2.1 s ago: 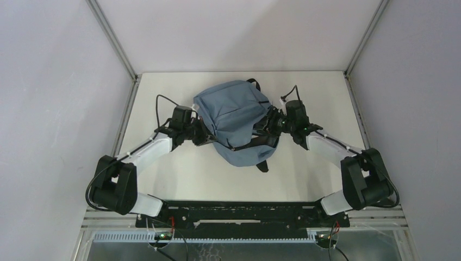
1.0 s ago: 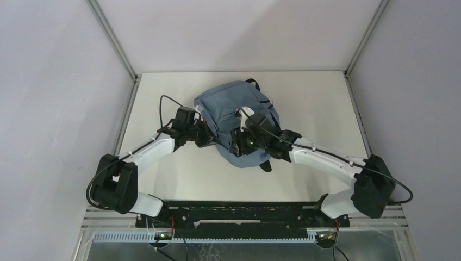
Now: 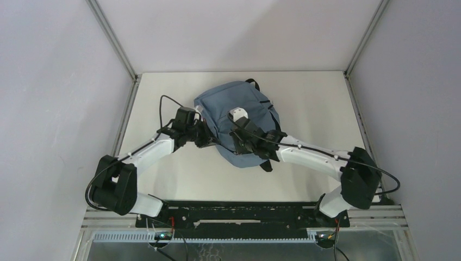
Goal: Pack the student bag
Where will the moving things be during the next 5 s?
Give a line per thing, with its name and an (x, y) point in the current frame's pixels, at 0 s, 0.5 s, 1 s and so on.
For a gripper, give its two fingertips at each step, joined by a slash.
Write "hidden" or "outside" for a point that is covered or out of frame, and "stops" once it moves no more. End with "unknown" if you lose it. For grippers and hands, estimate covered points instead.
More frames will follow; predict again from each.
robot's left gripper: (219, 142)/(219, 142) (213, 140)/(213, 140) (198, 136)/(206, 132) (205, 150)/(217, 145) (213, 149)/(214, 148) stops
robot's right gripper: (237, 145)/(237, 145) (250, 146)/(250, 146) (246, 143)/(249, 142) (254, 141)/(266, 141) (253, 140)/(263, 142) (254, 134)/(254, 134) (255, 120)/(255, 120) (239, 145)/(248, 143) (235, 157)/(244, 155) (238, 151)/(248, 148) (235, 152)/(245, 150)

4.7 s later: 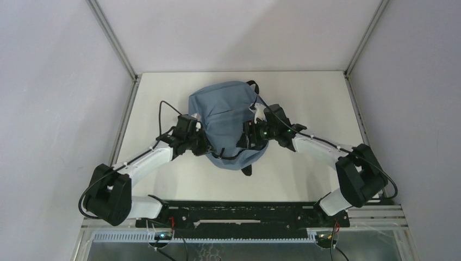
blue backpack: (229, 124) (229, 125) (229, 126) (230, 128) (233, 133) (233, 133) (232, 133) (232, 123) (231, 117) stops
robot's left gripper: (215, 150)/(215, 150) (215, 150)/(215, 150) (215, 151)/(215, 151) (215, 151)/(215, 151) (216, 152)/(216, 152) (216, 152)/(216, 152) (215, 158)/(215, 158) (219, 155)/(219, 155) (224, 141)/(224, 141) (229, 147)/(229, 147) (230, 148)/(230, 148)
robot's right gripper: (237, 145)/(248, 141) (235, 158)/(244, 155) (230, 168)/(237, 164) (229, 179)/(234, 173) (226, 163)/(234, 158) (222, 156)/(228, 155) (236, 152)/(244, 152) (250, 144)/(259, 145) (241, 126)/(250, 126) (248, 169)/(251, 168) (233, 135)/(240, 134)

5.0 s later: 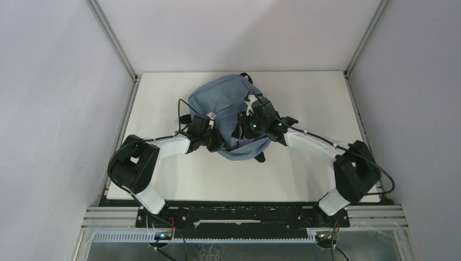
blue backpack: (232, 116) (232, 116) (232, 116) (230, 119) (225, 122) (224, 122) (223, 123) (223, 123) (221, 125) (221, 125) (234, 119)
robot's left gripper: (230, 148)/(230, 148) (230, 148)/(230, 148) (230, 148)/(230, 148) (222, 145)/(222, 145) (203, 144)/(203, 144) (197, 142)/(205, 141) (237, 141)/(254, 152) (248, 146)/(248, 146) (240, 153)/(240, 153) (240, 152)/(240, 152) (256, 132)/(256, 132)
robot's right gripper: (233, 135)/(240, 134) (233, 148)/(240, 147) (240, 145)/(240, 145) (254, 140)/(254, 140) (265, 134)/(265, 134) (266, 127)/(266, 127) (261, 129)/(261, 129) (263, 129)/(263, 129) (259, 118)/(259, 118) (257, 105)/(257, 105) (273, 93)/(273, 93)

